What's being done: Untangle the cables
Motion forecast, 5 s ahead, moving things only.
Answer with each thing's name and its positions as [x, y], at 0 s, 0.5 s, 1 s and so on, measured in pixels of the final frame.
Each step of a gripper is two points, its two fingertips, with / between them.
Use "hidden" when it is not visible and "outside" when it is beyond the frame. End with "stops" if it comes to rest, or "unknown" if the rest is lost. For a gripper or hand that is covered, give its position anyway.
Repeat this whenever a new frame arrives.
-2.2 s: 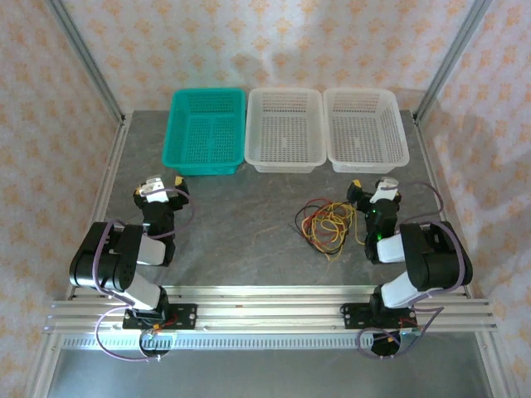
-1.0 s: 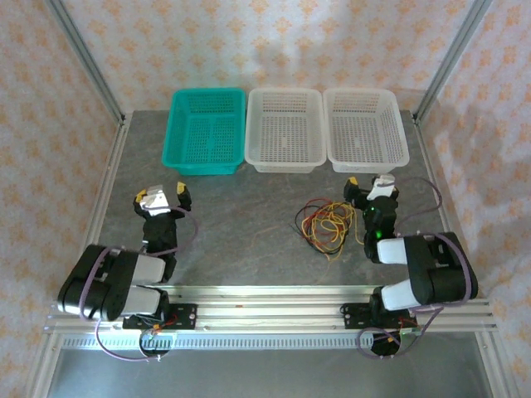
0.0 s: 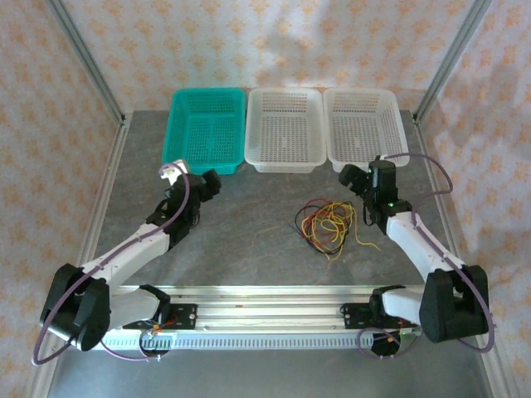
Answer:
yellow cable: [327, 224] [327, 224] [326, 226] [320, 227] [299, 225] [294, 221] [293, 221] [292, 221] [291, 220] [290, 219] [290, 214]
yellow cable: [337, 228] [337, 229] [335, 232] [327, 234] [305, 230] [302, 226] stops
red cable: [320, 221] [320, 221] [319, 221] [314, 220] [296, 215] [290, 212] stops
black cable: [319, 229] [319, 229] [318, 229] [313, 228] [294, 222] [290, 220] stops
robot's left gripper: [182, 185]/[209, 173] [251, 197]/[279, 200] [260, 194]/[288, 199] [262, 191]/[290, 198] [255, 194]/[282, 201] [249, 195]/[274, 201] [247, 192]/[272, 195] [225, 197]/[245, 192] [221, 199]/[240, 193] [222, 200]/[240, 195] [224, 195]/[243, 193]
robot's right gripper: [348, 171]/[372, 184] [341, 197]/[365, 212] [336, 210]/[360, 225] [323, 222]/[345, 238] [291, 211]/[306, 224] [304, 201]/[327, 217] [308, 188]/[334, 197] [274, 193]/[293, 195] [263, 197]/[276, 198] [265, 198]/[267, 198] [266, 184]/[266, 184]

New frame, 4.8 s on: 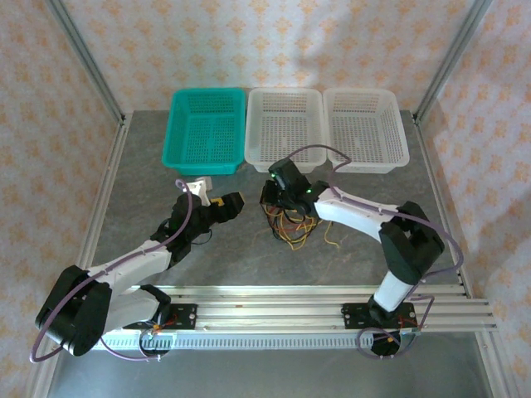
yellow cable: [289, 218] [291, 209] [292, 205] [292, 203] [291, 203] [288, 198] [282, 188] [280, 184] [279, 183] [276, 181] [272, 177]
yellow cable: [302, 226] [303, 221] [302, 220] [302, 220] [303, 220] [301, 214] [295, 208] [295, 208] [297, 210] [298, 212] [299, 214]
red cable: [287, 212] [286, 209] [286, 208] [286, 208] [288, 207] [285, 204] [279, 199] stops
black cable: [289, 218] [289, 218] [290, 218] [290, 218] [289, 219] [285, 217] [279, 212] stops
robot's left gripper: [222, 199]/[241, 195] [237, 193]/[256, 196] [251, 188]/[270, 195] [268, 181]/[278, 185] [279, 180]/[279, 181] [273, 176]/[273, 176] [266, 160]/[266, 160] [267, 161]/[267, 161] [259, 157]/[260, 158] [245, 157]/[245, 157] [225, 149]/[226, 149]
robot's right gripper: [265, 194]/[266, 194] [272, 174]/[272, 174] [275, 168]/[275, 168] [276, 166]/[276, 166] [276, 165]/[276, 165] [289, 157]/[300, 166] [299, 174]/[322, 183] [283, 175]/[307, 185] [290, 178]/[308, 189] [292, 185]/[310, 195] [296, 189]/[316, 199]

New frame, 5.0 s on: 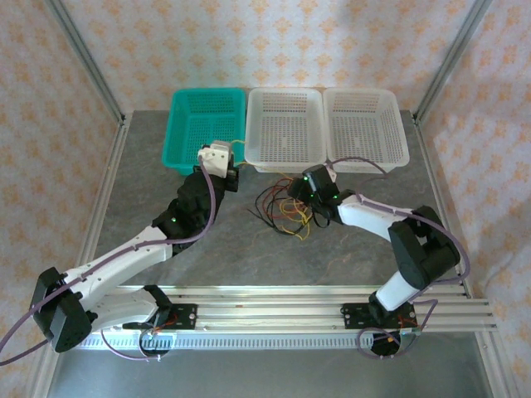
yellow cable: [272, 177] [266, 171] [259, 161] [260, 161] [271, 166] [275, 168] [279, 168] [283, 165] [292, 158] [322, 138] [352, 118]
yellow cable: [299, 214] [302, 214] [305, 214] [306, 211] [309, 207] stops
robot's left gripper: [226, 149]/[226, 149] [208, 141]/[208, 141] [195, 130]/[196, 130] [194, 127]/[194, 127] [232, 137]/[232, 137] [247, 145]/[247, 145] [244, 142]/[244, 142] [250, 144]/[250, 144] [265, 148]/[280, 160] [243, 140]/[274, 150] [263, 137]/[293, 140]
robot's right gripper: [296, 189]/[316, 199] [297, 190]/[320, 200] [303, 200]/[329, 206] [310, 186]/[339, 188] [309, 151]/[337, 148] [285, 182]/[303, 176] [290, 192]/[301, 189] [290, 182]/[291, 182] [289, 161]/[289, 161] [337, 143]/[338, 143] [380, 137]/[381, 137]

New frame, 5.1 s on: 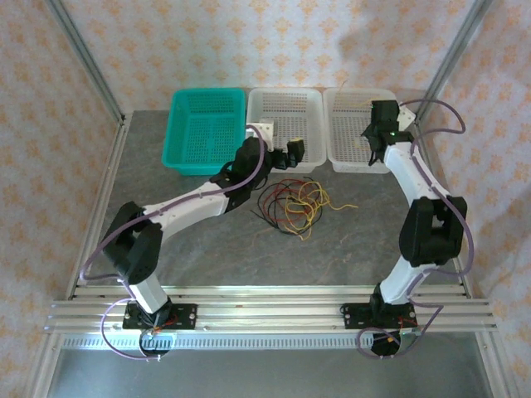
yellow cable: [358, 114] [361, 128] [358, 137] stops
robot's left gripper: [269, 137]/[298, 140] [296, 123]/[323, 125] [303, 120]/[331, 122] [303, 134]/[331, 139] [269, 155]/[298, 161] [281, 191]/[309, 197] [287, 193]/[314, 199] [288, 194]/[316, 200] [289, 195]/[316, 201] [296, 190]/[323, 195] [297, 199]/[323, 206]
robot's right gripper: [383, 135]/[383, 135] [377, 131]/[377, 131] [369, 133]/[375, 136] [372, 130]/[379, 134] [365, 162]/[373, 167] [358, 206]/[367, 213] [353, 198]/[363, 208] [351, 196]/[360, 205] [353, 197]/[356, 201] [359, 195]/[359, 195] [365, 190]/[365, 190]

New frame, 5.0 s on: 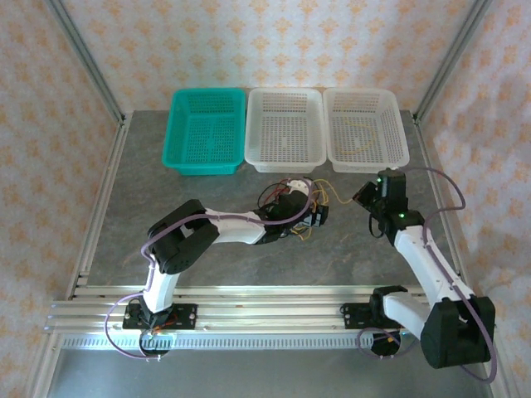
yellow cable: [313, 206] [317, 202] [316, 202] [317, 204] [318, 206] [311, 206] [308, 206] [307, 203] [304, 199] [299, 196] [295, 196]
red cable: [290, 200] [289, 200] [282, 203] [282, 207] [284, 210] [281, 212] [280, 211] [280, 211] [279, 211] stops
black cable: [286, 209] [285, 209] [277, 212] [280, 217] stops
robot's left gripper: [297, 199]/[323, 206] [286, 209]/[311, 216] [274, 218]/[298, 224] [269, 220]/[296, 226] [265, 186]/[290, 192] [291, 181]/[308, 189] [288, 169]/[305, 174] [297, 168]/[305, 171] [294, 160]/[294, 160] [286, 164]/[286, 164] [282, 165]/[282, 165]
robot's right gripper: [365, 191]/[365, 191] [376, 175]/[376, 175] [386, 164]/[386, 164] [385, 158]/[385, 158] [369, 152]/[369, 152] [360, 155]/[360, 155] [357, 156]/[357, 156] [356, 156]/[356, 156] [360, 157]/[362, 157] [374, 161]/[391, 171] [338, 192]/[353, 198]

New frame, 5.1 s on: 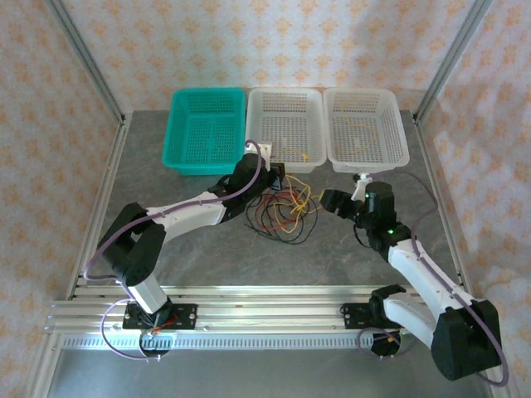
yellow cable: [294, 197] [294, 198] [295, 199] [295, 196] [293, 191] [289, 189] [283, 188] [272, 195] [270, 196] [275, 198] [282, 201]
black cable: [281, 219] [281, 219] [281, 219] [281, 219] [280, 219] [278, 218] [275, 217] [269, 217] stops
robot's left gripper: [282, 164]/[282, 164] [284, 165]/[284, 165] [286, 167]/[286, 167] [283, 165]/[283, 165] [263, 166]/[263, 166] [246, 172]/[246, 172] [236, 169]/[236, 169] [236, 163]/[236, 163] [242, 156]/[243, 156] [261, 141]/[261, 141] [269, 148]/[269, 148]
robot's right gripper: [324, 194]/[338, 197] [304, 189]/[317, 188] [297, 183]/[309, 181] [303, 180]/[304, 180] [321, 182]/[321, 182] [323, 189]/[323, 189] [315, 186]/[315, 186] [321, 187]/[335, 190] [326, 172]/[345, 177] [285, 183]/[298, 178] [267, 184]/[276, 178]

